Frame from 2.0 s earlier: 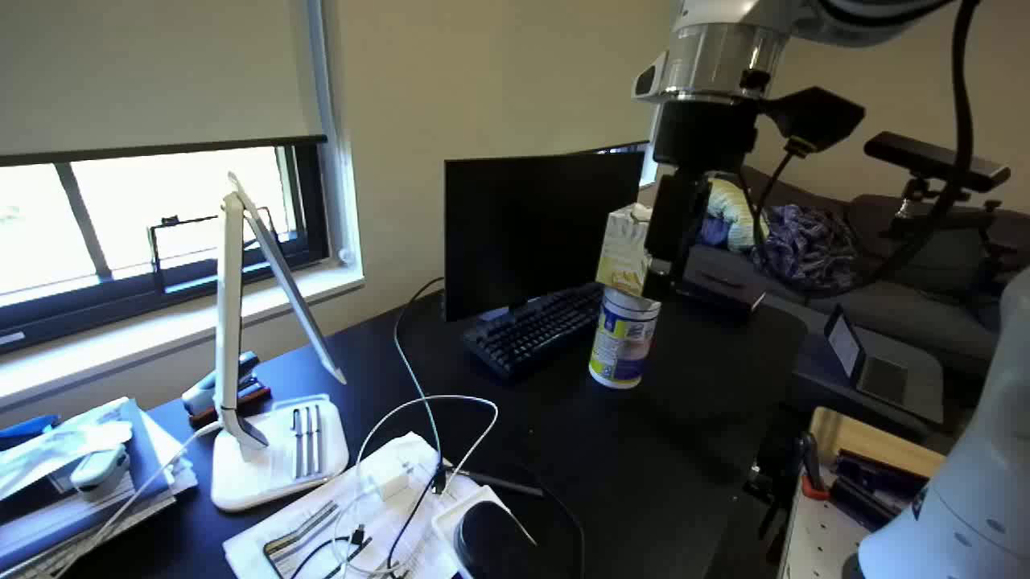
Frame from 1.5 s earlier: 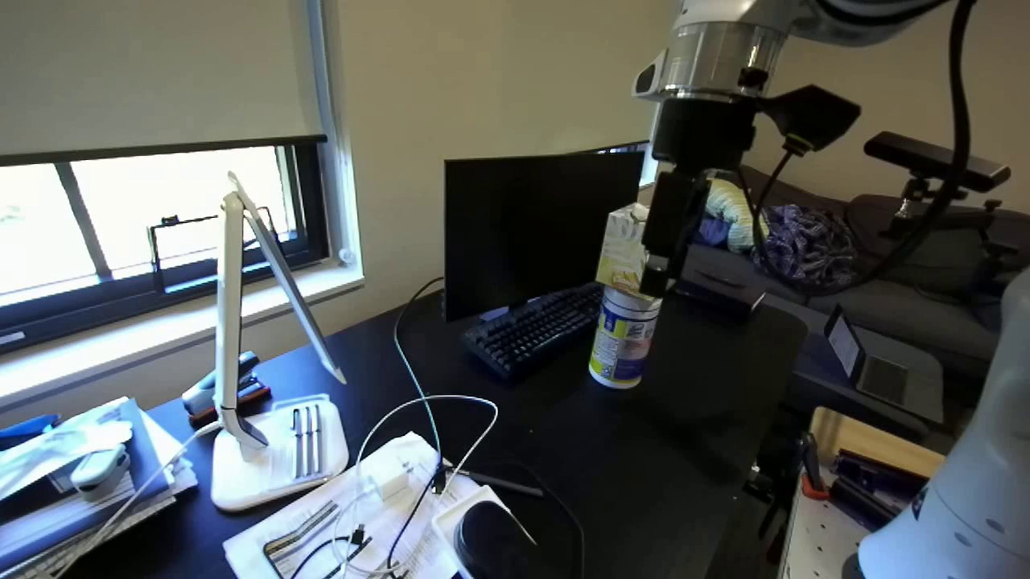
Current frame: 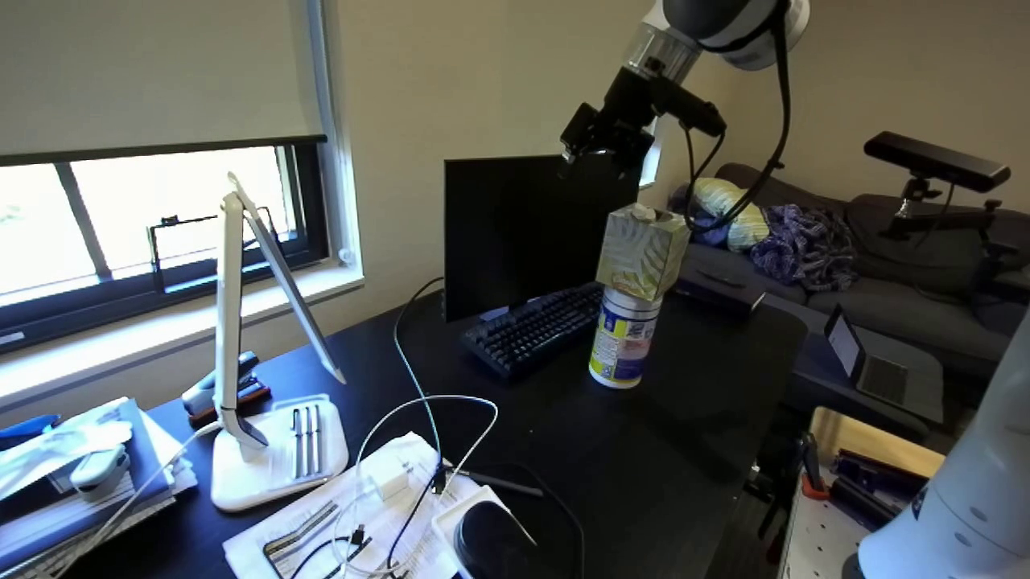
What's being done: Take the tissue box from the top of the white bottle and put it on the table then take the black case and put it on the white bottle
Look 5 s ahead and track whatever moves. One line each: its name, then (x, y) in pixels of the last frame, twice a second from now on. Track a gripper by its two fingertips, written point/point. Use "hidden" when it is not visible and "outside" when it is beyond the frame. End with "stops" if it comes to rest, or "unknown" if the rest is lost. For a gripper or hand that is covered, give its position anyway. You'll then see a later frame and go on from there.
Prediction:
yellow patterned tissue box: (644, 253) (644, 253) (644, 253) (644, 253) (644, 253) (642, 249) (637, 253) (627, 279) (622, 306) (623, 325) (607, 325)
gripper: (604, 190)/(565, 179) (620, 192)/(582, 183) (624, 192)/(589, 191) (645, 216)/(616, 221) (647, 232)/(625, 238) (638, 234)/(629, 236) (631, 209)/(628, 209) (613, 222)/(610, 222) (611, 285)/(608, 286) (615, 299)/(611, 300) (597, 308)/(594, 310)

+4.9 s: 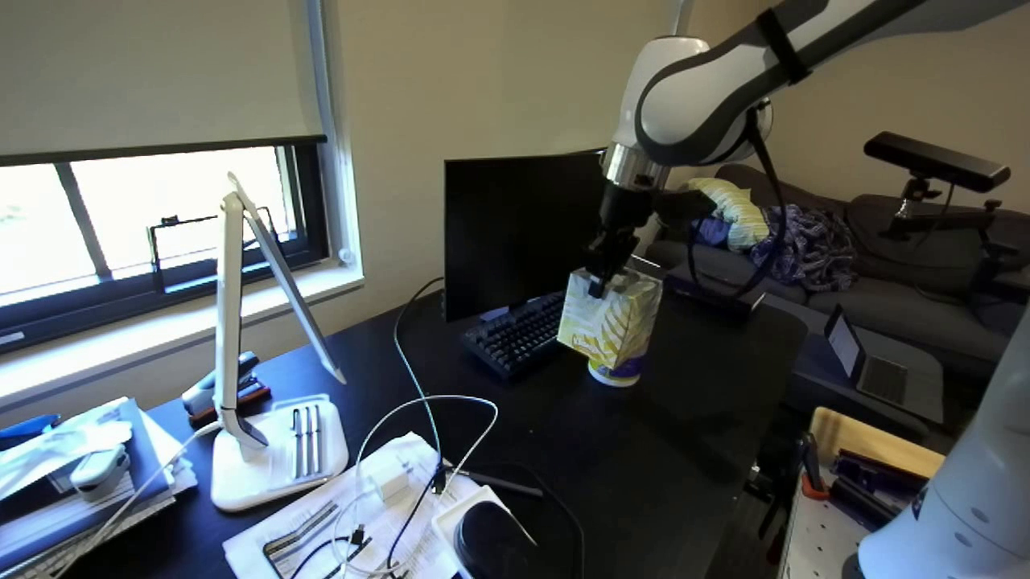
yellow patterned tissue box: (610, 317) (599, 347) (591, 366) (589, 370) (586, 377) stops
gripper: (599, 294)/(596, 295) (597, 351)/(594, 354) (583, 353)/(581, 356) (581, 363)/(578, 366) (575, 367)/(572, 369) (568, 366)/(564, 368) (573, 372)/(570, 374) (576, 369)/(573, 371) (580, 360)/(567, 372) (581, 328)/(556, 349) (582, 309)/(557, 333)

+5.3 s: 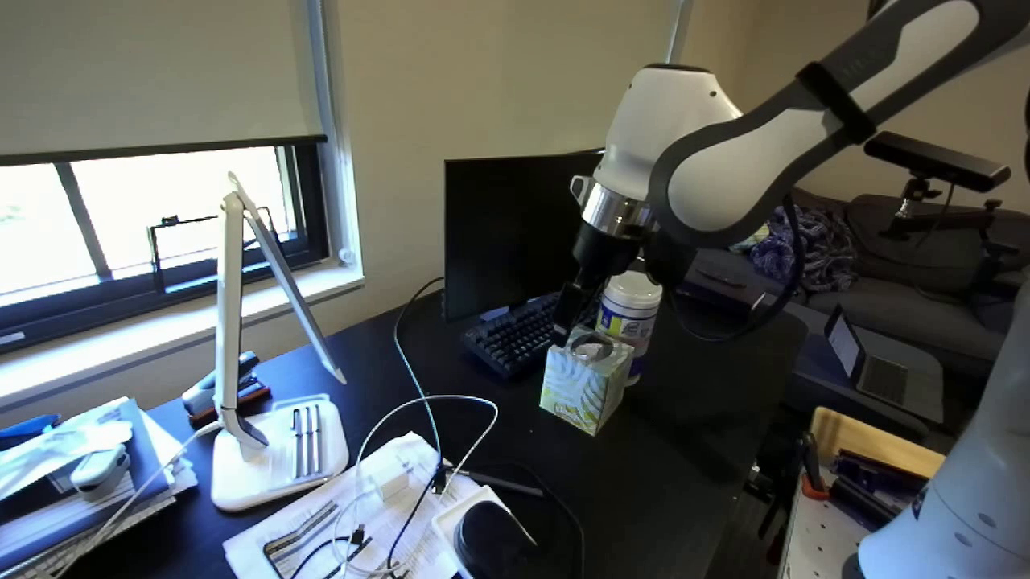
black oval case: (502, 553) (502, 553) (502, 553) (502, 553) (502, 553) (502, 553) (502, 553) (503, 554) (503, 555) (524, 507) (557, 427)
gripper: (582, 316)/(558, 342) (583, 315)/(558, 341) (556, 372)/(528, 406) (522, 436)/(492, 479) (496, 479)/(454, 526) (507, 500)/(458, 545) (519, 520)/(470, 566) (527, 537)/outside (524, 546)/outside (520, 526)/(481, 568) (542, 393)/(505, 418)

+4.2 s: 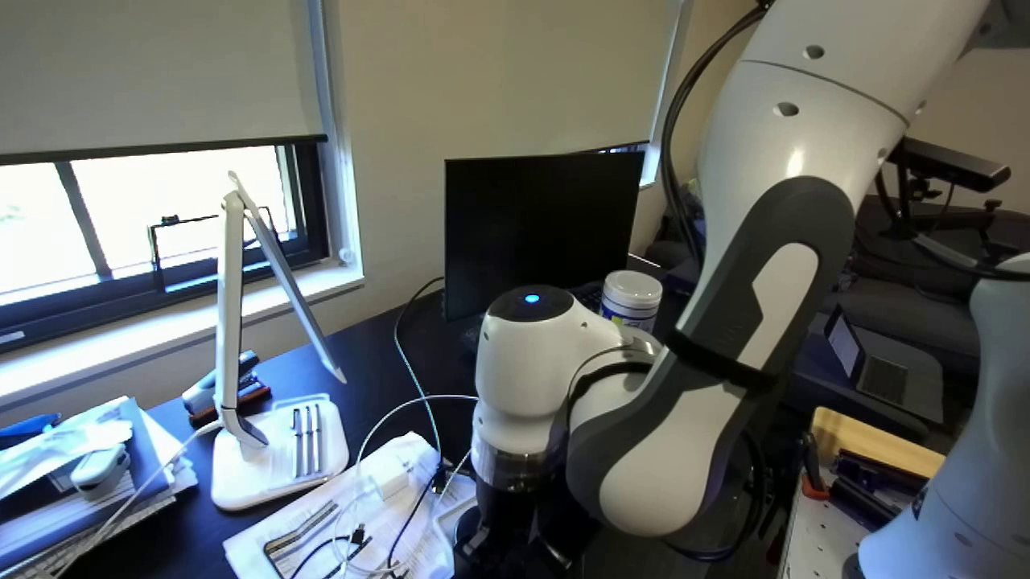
black oval case: (504, 555) (537, 475) (571, 395) (602, 321) (602, 294) (662, 239) (666, 237) (666, 239) (662, 247) (650, 257) (641, 257)
gripper: (522, 549)/outside (520, 481)/(480, 516) (566, 345)/(529, 363) (596, 298)/(560, 313) (602, 276)/(563, 285) (674, 233)/(633, 230) (693, 226)/(653, 218) (686, 242)/(646, 231) (680, 256)/(643, 244) (671, 277)/(637, 263) (652, 274)/(617, 260)

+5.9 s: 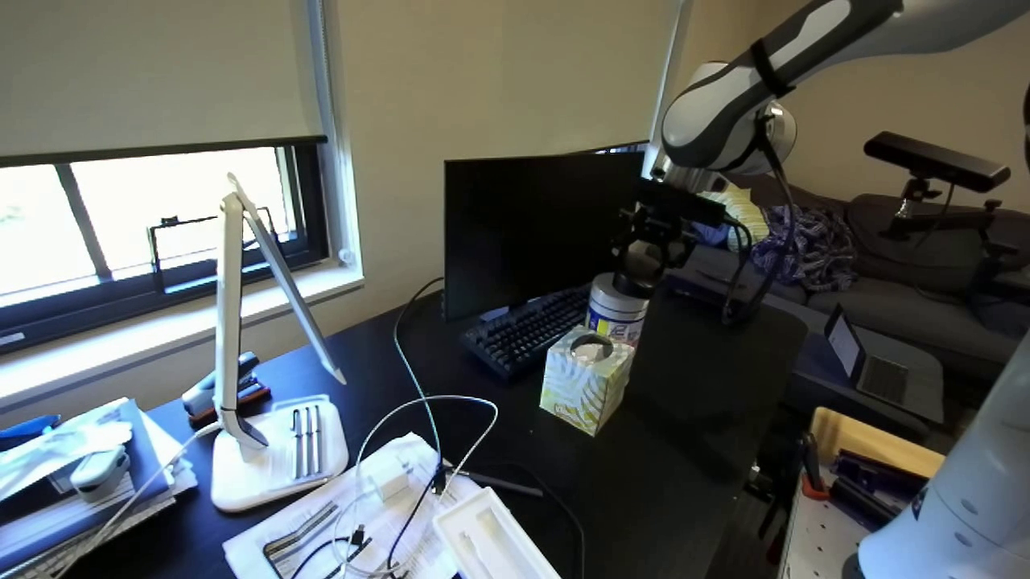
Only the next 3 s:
gripper: (653, 282)/(617, 268) (648, 281)/(612, 268) (652, 280)/(611, 265) (655, 276)/(610, 259) (669, 232)/(621, 214) (678, 221)/(625, 212) (666, 243)/(624, 247)

